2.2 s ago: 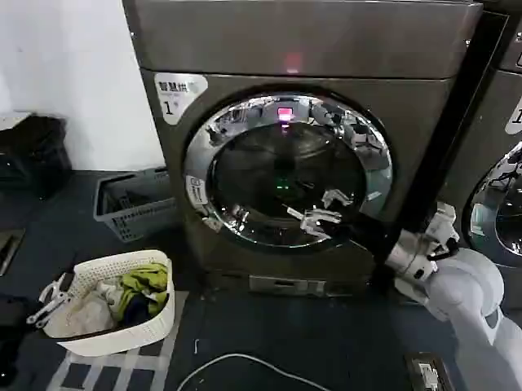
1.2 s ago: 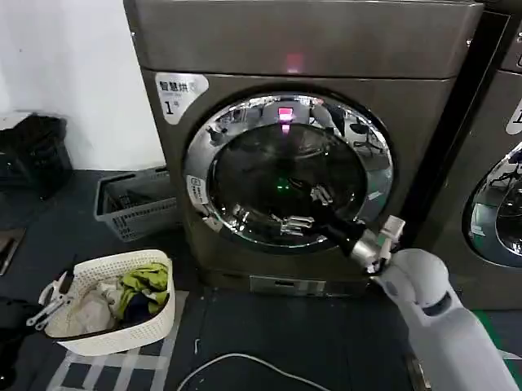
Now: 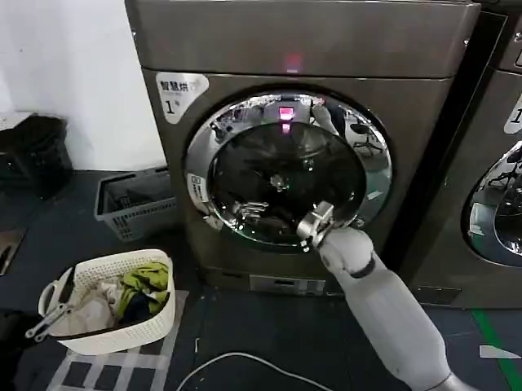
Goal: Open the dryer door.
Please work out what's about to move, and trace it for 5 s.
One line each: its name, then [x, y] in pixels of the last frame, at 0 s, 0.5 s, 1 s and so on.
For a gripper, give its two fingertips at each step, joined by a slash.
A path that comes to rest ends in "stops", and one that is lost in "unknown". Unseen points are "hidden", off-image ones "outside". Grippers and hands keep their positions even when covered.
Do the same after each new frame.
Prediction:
round glass dryer door with chrome rim: [289, 172] [289, 172] [289, 172] [289, 172] [288, 174] [286, 177] [286, 186] [288, 202] [290, 218] [295, 227] [301, 235]
left gripper: [11, 244]/[74, 264] [10, 246]/[75, 265] [7, 249]/[73, 265] [6, 249]/[73, 266] [6, 250]/[72, 266] [7, 250]/[72, 266] [17, 244]/[79, 261] [41, 229]/[97, 246] [64, 213]/[114, 232] [112, 198]/[154, 222] [159, 183]/[193, 212]
right gripper: [251, 170]/[226, 195] [240, 170]/[214, 195] [230, 170]/[204, 191] [219, 170]/[197, 191] [212, 179]/[192, 205] [207, 191]/[188, 224] [207, 210]/[194, 250] [216, 239]/[215, 289] [226, 269]/[236, 327] [270, 275]/[273, 334] [313, 282]/[310, 341]

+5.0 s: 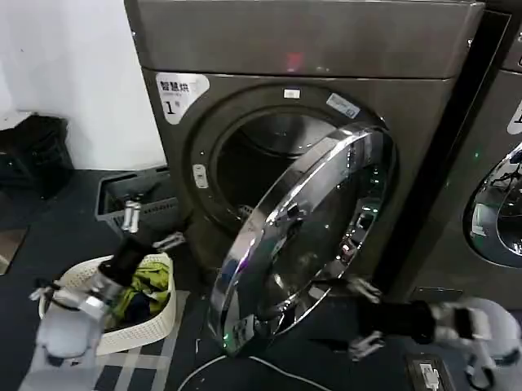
round glass dryer door with chrome rim: [301, 235] [302, 235] [302, 235] [338, 257] [430, 274] [466, 265] [484, 251] stops
left gripper: [159, 183]/[193, 212] [217, 191]/[254, 228] [263, 200]/[290, 243] [307, 200]/[334, 252] [369, 213]/[391, 269] [409, 219]/[429, 273] [443, 222]/[462, 273] [458, 229]/[476, 278] [462, 234]/[480, 283] [448, 237]/[464, 287] [362, 239]/[371, 283]
right gripper: [313, 282]/[310, 341] [457, 266]/[429, 305] outside outside outside outside outside outside outside outside outside

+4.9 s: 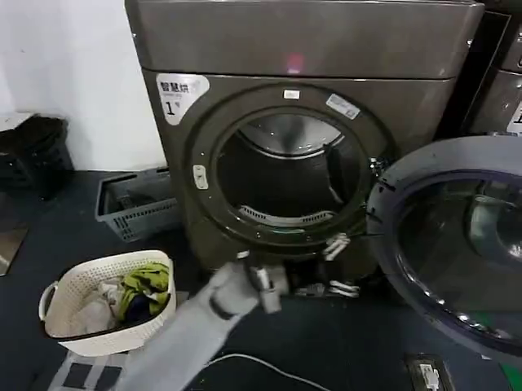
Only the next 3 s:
left gripper: [380, 235]/[390, 283] [292, 254]/[294, 284] [212, 252]/[206, 260] [163, 252]/[158, 259] [152, 257]/[147, 263] [148, 261]/[143, 267] [148, 261]/[143, 268]

